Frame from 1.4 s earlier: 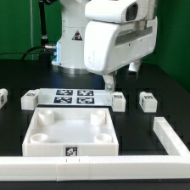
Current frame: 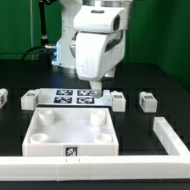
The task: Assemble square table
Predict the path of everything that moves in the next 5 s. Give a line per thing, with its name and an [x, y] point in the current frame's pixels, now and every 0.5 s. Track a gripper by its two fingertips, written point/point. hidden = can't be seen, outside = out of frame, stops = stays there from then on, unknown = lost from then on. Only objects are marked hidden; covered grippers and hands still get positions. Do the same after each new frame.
white square tabletop: [71, 132] [71, 132] [71, 132] [71, 132] [73, 132] [73, 130] [90, 136] [119, 138] [123, 138] [125, 138] [125, 138]
gripper: [98, 96]/[107, 86] [92, 100]/[87, 93] [85, 111]/[80, 102] [83, 123]/[80, 112] [82, 117]/[82, 116] [82, 117]/[82, 116] [94, 120]/[94, 119] [122, 124]/[122, 123] [128, 124]/[127, 123] [129, 127]/[125, 115] [134, 94]/[137, 86]

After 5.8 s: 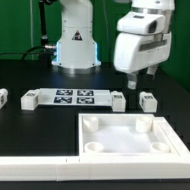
white table leg: [148, 102] [148, 102] [148, 102] [148, 102] [148, 102] [148, 102] [148, 102] [148, 94] [149, 84] [151, 83] [151, 87]
gripper: [137, 87]/[148, 81] [133, 86]/[156, 83] [134, 90]/[161, 89] [135, 91]/[161, 91] [141, 97]/[168, 97] [141, 99]/[167, 98] [140, 105]/[165, 104] [143, 107]/[158, 107] [146, 102]/[157, 102] [146, 86]/[159, 85] [144, 84]/[158, 82]

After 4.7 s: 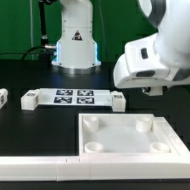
white table leg: [153, 87] [149, 88] [146, 87] [152, 95] [158, 104] [159, 111] [165, 114] [164, 120] [165, 125] [165, 128] [163, 129]
gripper: [149, 89]/[161, 88] [145, 87]/[159, 85] [140, 86]/[154, 84] [138, 85]/[153, 83] [150, 86]/[165, 85] [154, 92]/[169, 91] [162, 96]/[175, 95] [160, 102]/[174, 101] [162, 107]/[176, 105] [162, 112]/[175, 111] [156, 113]/[180, 110]

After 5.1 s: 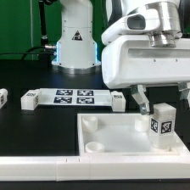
gripper: [153, 113]/[181, 110] [142, 96]/[175, 94] [144, 98]/[177, 94] [157, 103]/[188, 95] [144, 114]/[178, 107] [146, 116]/[176, 110] [154, 115]/[169, 112] [154, 114]/[172, 115] [158, 113]/[173, 116] [148, 112]/[186, 116] [145, 116]/[183, 113]

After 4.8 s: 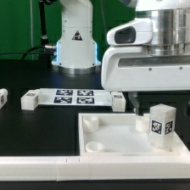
gripper: [145, 115]/[185, 114] [148, 117]/[180, 111] [156, 116]/[171, 113] [155, 116]/[172, 114] [156, 114]/[173, 117] [156, 114]/[172, 117] [148, 113]/[188, 115] [148, 120]/[179, 114] [154, 121]/[173, 113] [158, 118]/[170, 115] [155, 117]/[173, 118]

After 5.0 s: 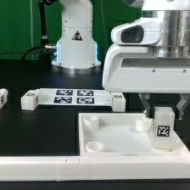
gripper: [155, 117]/[173, 118] [157, 115]/[172, 119] [150, 113]/[182, 121] [146, 116]/[187, 119] [149, 120]/[183, 115] [156, 119]/[175, 115] [157, 118]/[173, 117] [155, 117]/[172, 120] [156, 116]/[170, 121] [148, 114]/[180, 124] [143, 118]/[184, 120]

